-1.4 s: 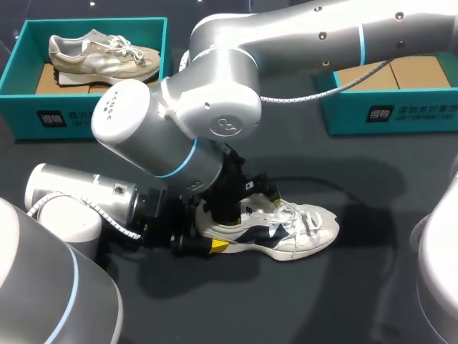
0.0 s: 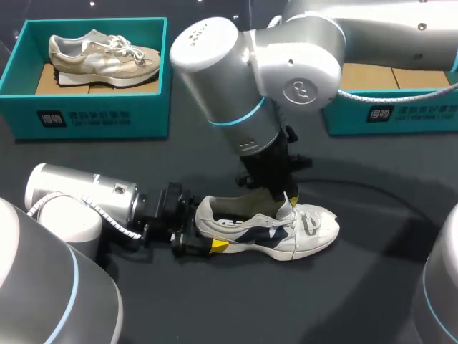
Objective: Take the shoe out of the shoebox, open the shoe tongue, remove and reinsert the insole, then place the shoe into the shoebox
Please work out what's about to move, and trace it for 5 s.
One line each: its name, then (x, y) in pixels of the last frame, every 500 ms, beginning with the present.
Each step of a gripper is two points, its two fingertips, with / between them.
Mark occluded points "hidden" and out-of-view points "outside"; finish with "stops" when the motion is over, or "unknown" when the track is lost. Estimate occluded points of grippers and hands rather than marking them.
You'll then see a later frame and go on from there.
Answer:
robot's right gripper: (290, 207)/(291, 207) (295, 206)/(297, 206) (311, 213)/(312, 213) (319, 214)/(335, 213) (320, 209)/(339, 206) (317, 191)/(336, 186) (283, 172)/(286, 171) (246, 183)/(246, 183) (232, 195)/(232, 195) (228, 204)/(228, 204) (229, 209)/(229, 209)

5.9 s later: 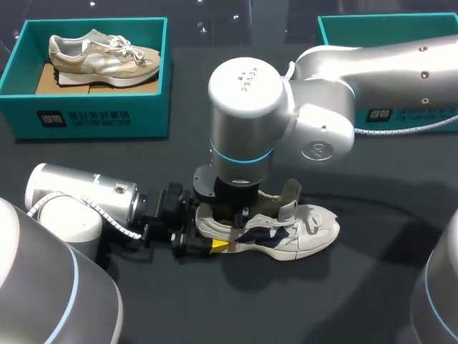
black insole with white logo: (265, 230) (265, 230) (265, 230) (265, 230) (265, 230) (267, 229) (271, 225) (273, 221) (264, 220) (254, 218) (246, 216)
robot's right gripper: (237, 221)/(237, 221) (252, 223)/(253, 219) (258, 228)/(260, 216) (255, 237)/(256, 224) (255, 235)/(255, 233) (255, 228)/(256, 226) (266, 223)/(266, 222) (269, 217)/(269, 216) (262, 214)/(261, 212) (245, 211)/(245, 210) (236, 212)/(235, 207)

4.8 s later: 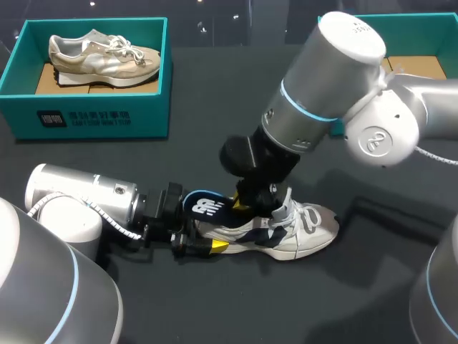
black insole with white logo: (245, 217) (246, 214) (246, 214) (246, 214) (246, 214) (239, 209) (229, 201) (212, 182) (226, 167) (256, 163) (276, 169)
robot's right gripper: (237, 210)/(237, 209) (240, 216)/(239, 199) (238, 211)/(237, 194) (230, 211)/(229, 201) (225, 217)/(224, 208) (219, 213)/(219, 212) (202, 201)/(202, 199) (183, 182)/(182, 180) (206, 157)/(206, 155) (236, 147)/(235, 146) (259, 152)/(258, 151)

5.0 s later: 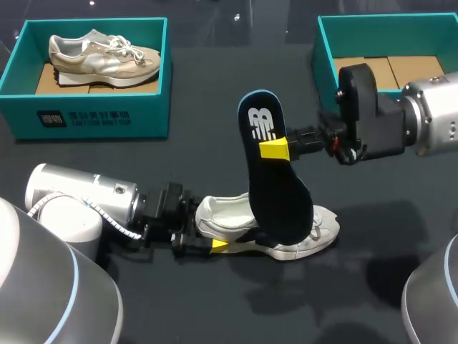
black insole with white logo: (276, 169) (281, 181) (280, 185) stops
robot's left gripper: (229, 215)/(228, 245) (229, 215)/(228, 245) (229, 215)/(228, 245) (226, 215)/(224, 247) (215, 216)/(213, 248) (214, 214)/(214, 248) (210, 212)/(210, 246) (208, 205)/(208, 239) (209, 203)/(209, 237) (219, 195)/(219, 230) (233, 179)/(234, 214)
robot's right gripper: (259, 152)/(258, 151) (269, 160)/(269, 159) (271, 162)/(271, 161) stops

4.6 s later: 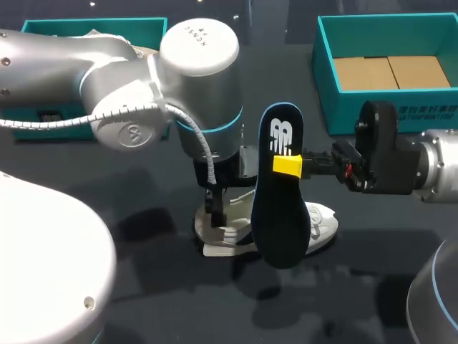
white and navy sneaker: (266, 226) (266, 226) (266, 226) (267, 226) (265, 221) (258, 213) (248, 208) (235, 206) (233, 212) (239, 220) (246, 224)
robot's left gripper: (221, 191)/(221, 226) (237, 179)/(239, 213) (248, 188)/(251, 219) (251, 206)/(252, 214) (254, 205)/(253, 206) (248, 197)/(248, 198) (241, 183)/(240, 184) (239, 187)/(237, 188) (241, 196)/(239, 196) (248, 204)/(246, 204) (254, 209)/(253, 209)

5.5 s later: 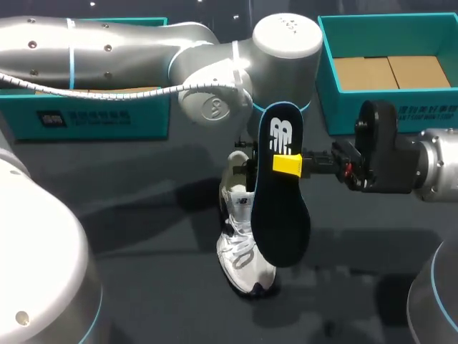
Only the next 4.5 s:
black insole with white logo: (281, 186) (281, 186) (281, 186) (284, 183) (300, 166) (312, 152) (315, 138) (311, 126) (301, 139) (291, 138)
robot's left gripper: (273, 203)/(257, 203) (295, 157)/(254, 169) (293, 143)/(254, 160) (302, 119)/(267, 140) (292, 117)/(264, 141) (266, 103)/(249, 133) (257, 104)/(246, 134) (257, 105)/(246, 135) (260, 104)/(253, 134) (269, 114)/(266, 129)
robot's right gripper: (272, 164)/(271, 163) (272, 164)/(271, 163) (272, 164)/(271, 163) (272, 164)/(271, 163) (279, 156)/(278, 155) (310, 119)/(309, 119) (309, 114)/(309, 114) (302, 95)/(302, 96) (289, 104)/(289, 105) (278, 104)/(278, 106)

